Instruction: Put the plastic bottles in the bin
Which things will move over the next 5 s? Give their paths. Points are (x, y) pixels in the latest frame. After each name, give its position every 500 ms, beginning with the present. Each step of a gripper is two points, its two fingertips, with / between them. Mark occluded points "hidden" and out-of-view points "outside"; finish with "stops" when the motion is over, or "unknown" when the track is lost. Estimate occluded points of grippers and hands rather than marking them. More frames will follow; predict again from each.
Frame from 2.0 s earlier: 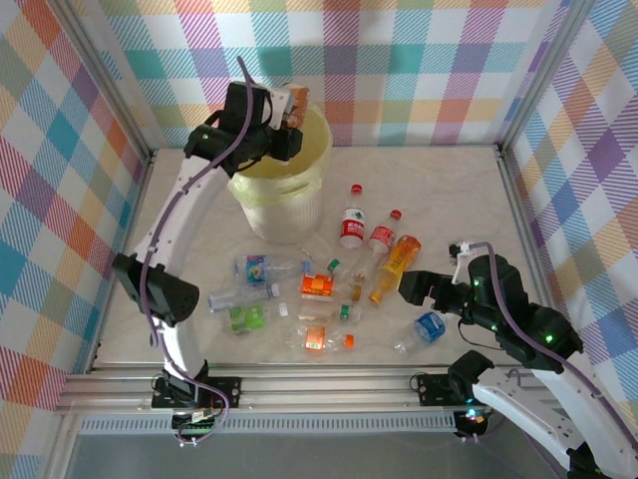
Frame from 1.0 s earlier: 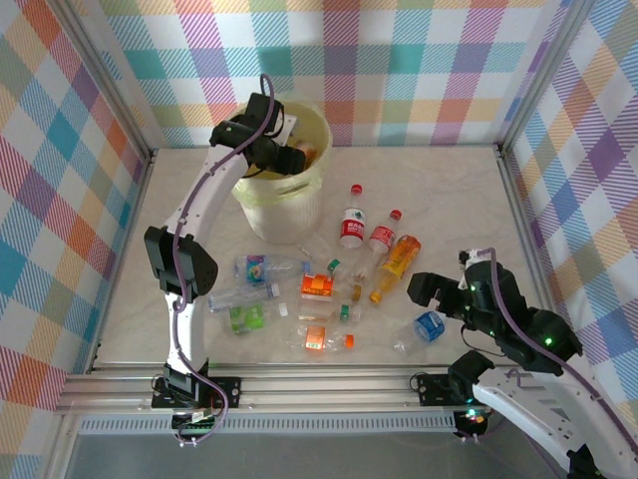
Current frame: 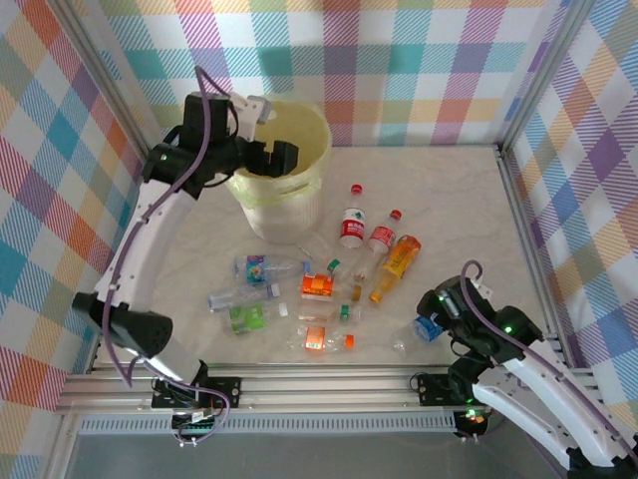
clear bottle with blue label: (420, 331) (418, 330) (417, 329) (414, 326) (414, 325) (414, 317) (409, 284) (388, 271) (367, 258) stops
robot's left gripper: (259, 143)/(293, 153) (283, 213)/(309, 228) (298, 257)/(319, 276) (316, 271)/(335, 291) (326, 277)/(346, 297) (334, 284)/(354, 305) (349, 276)/(369, 293) (362, 273)/(380, 285) (369, 274)/(386, 283) (375, 277)/(386, 283) (366, 278)/(378, 284)
robot's right gripper: (428, 304)/(460, 325) (418, 312)/(440, 333) (414, 309)/(434, 331) (409, 304)/(427, 325) (407, 300)/(425, 322) (411, 303)/(425, 321) (400, 267)/(416, 278) (378, 244)/(392, 249) (370, 242)/(382, 245) (368, 241)/(380, 244) (369, 245)/(388, 249)

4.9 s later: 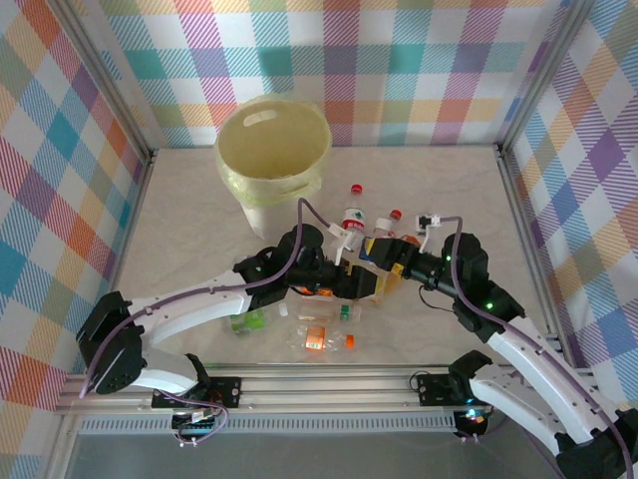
clear bottle with blue label: (366, 258) (346, 235) (318, 183) (293, 139) (287, 139) hidden hidden hidden hidden hidden hidden
robot's left gripper: (371, 278)/(382, 284) (348, 259)/(362, 267) (307, 187)/(326, 197) (277, 148)/(297, 153) (273, 156)/(293, 161) (270, 169)/(293, 173) (273, 170)/(298, 172) (265, 151)/(294, 153) (291, 225)/(317, 239) (326, 271)/(349, 293) (333, 270)/(359, 291)
robot's right gripper: (367, 243)/(385, 248) (379, 259)/(398, 250) (380, 264)/(398, 250) (382, 263)/(400, 246) (389, 249)/(410, 230) (386, 245)/(408, 228) (382, 251)/(406, 243) (390, 263)/(418, 267) (395, 273)/(421, 283) (401, 259)/(423, 274) (401, 249)/(419, 265)

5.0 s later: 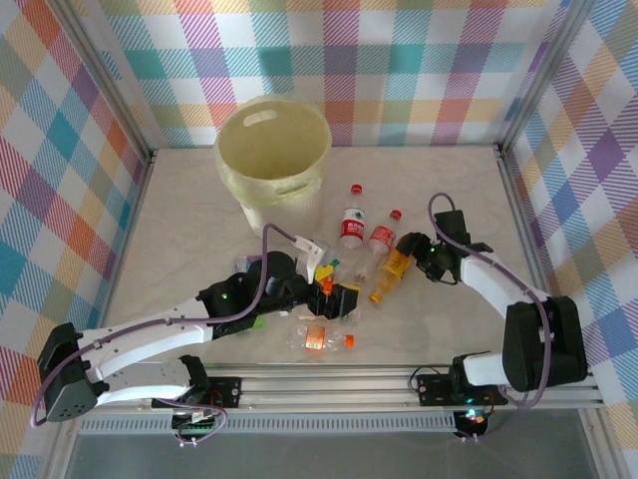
orange bottle with yellow cap: (396, 266) (395, 267) (396, 267) (396, 267) (396, 269) (394, 275) (385, 266) (354, 224) (325, 182) (304, 152) (290, 132)
robot's left gripper: (333, 270)/(359, 291) (322, 266)/(351, 283) (333, 277)/(360, 295) (361, 285)/(386, 301) (378, 290)/(400, 301) (388, 288)/(403, 295) (381, 283)/(395, 289) (348, 234)/(364, 239) (306, 184)/(323, 187) (278, 150)/(298, 150) (279, 144)/(298, 143)
robot's right gripper: (401, 249)/(419, 265) (396, 247)/(412, 262) (399, 242)/(413, 254) (405, 228)/(419, 237) (393, 244)/(405, 250) (392, 249)/(403, 256) (389, 249)/(405, 258) (389, 240)/(404, 242) (345, 255)/(367, 247) (324, 257)/(353, 240) (330, 256)/(361, 240)

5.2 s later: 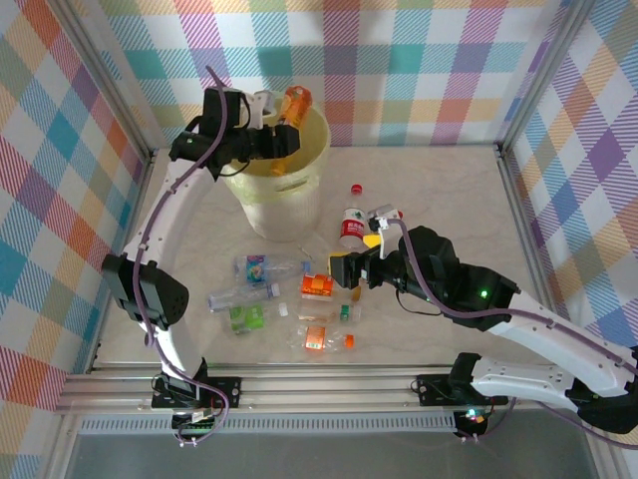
robot's left gripper: (279, 141)/(297, 139) (276, 129)/(294, 127) (276, 146)/(295, 145) (274, 161)/(295, 158) (266, 150)/(294, 148) (260, 153)/(289, 155) (263, 235)/(283, 245) (258, 263)/(278, 273) stops
robot's right gripper: (331, 256)/(363, 240) (337, 255)/(368, 240) (344, 251)/(377, 238) (361, 252)/(396, 245) (371, 265)/(404, 263) (344, 305)/(371, 293) (327, 332)/(348, 312) (319, 348)/(336, 323) (319, 354)/(333, 328) (319, 349)/(333, 324) (317, 344)/(328, 325)

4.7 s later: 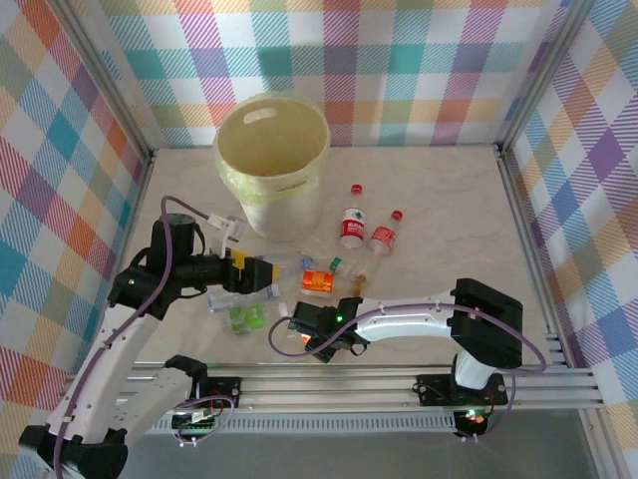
clear bottle with orange cap and label: (316, 337) (317, 335) (322, 333) (332, 293) (334, 282) (338, 277) (331, 277) (319, 249) (307, 221) (291, 176) (274, 139)
robot's left gripper: (257, 261)/(278, 270) (259, 260)/(279, 268) (271, 262)/(289, 268) (296, 262)/(311, 271) (316, 257)/(330, 262) (316, 262)/(333, 265) (325, 259)/(336, 259) (326, 261)/(333, 260) (306, 238)/(317, 237) (276, 159)/(290, 156) (250, 115)/(265, 110)
robot's right gripper: (318, 346)/(331, 324) (318, 344)/(330, 327) (322, 345)/(335, 331) (329, 304)/(340, 299) (328, 289)/(336, 289) (332, 284)/(339, 283) (326, 285)/(333, 284) (329, 286)/(335, 285) (325, 280)/(337, 274) (336, 273)/(355, 261) (352, 269)/(375, 257)

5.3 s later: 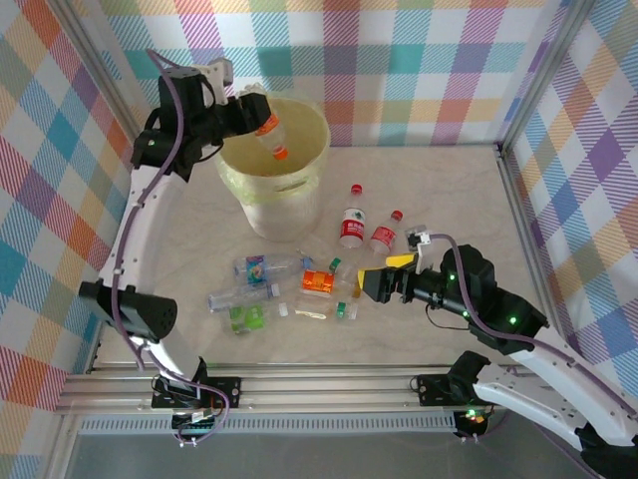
clear bottle with orange cap and label: (265, 123) (270, 139) (275, 156) (280, 173) stops
clear cola bottle with red label: (378, 246) (378, 246) (378, 246) (378, 246) (378, 246) (378, 246) (377, 246) (377, 243) (379, 236) (355, 238) (346, 241)
robot's left gripper: (249, 108)/(265, 104) (261, 135)/(277, 133) (265, 149)/(286, 145) (252, 134)/(283, 129) (256, 192)/(282, 191) (273, 248)/(293, 245) (291, 256)/(310, 259) (299, 264)/(320, 271) (312, 258)/(332, 259) (321, 250)/(339, 242) (325, 249)/(342, 238)
robot's right gripper: (360, 271)/(386, 260) (367, 270)/(397, 265) (372, 272)/(404, 273) (372, 274)/(397, 277) (372, 261)/(396, 270) (359, 261)/(380, 270) (356, 261)/(377, 272) (362, 261)/(378, 269) (367, 262)/(383, 266) (349, 267)/(362, 267) (337, 274)/(348, 272)

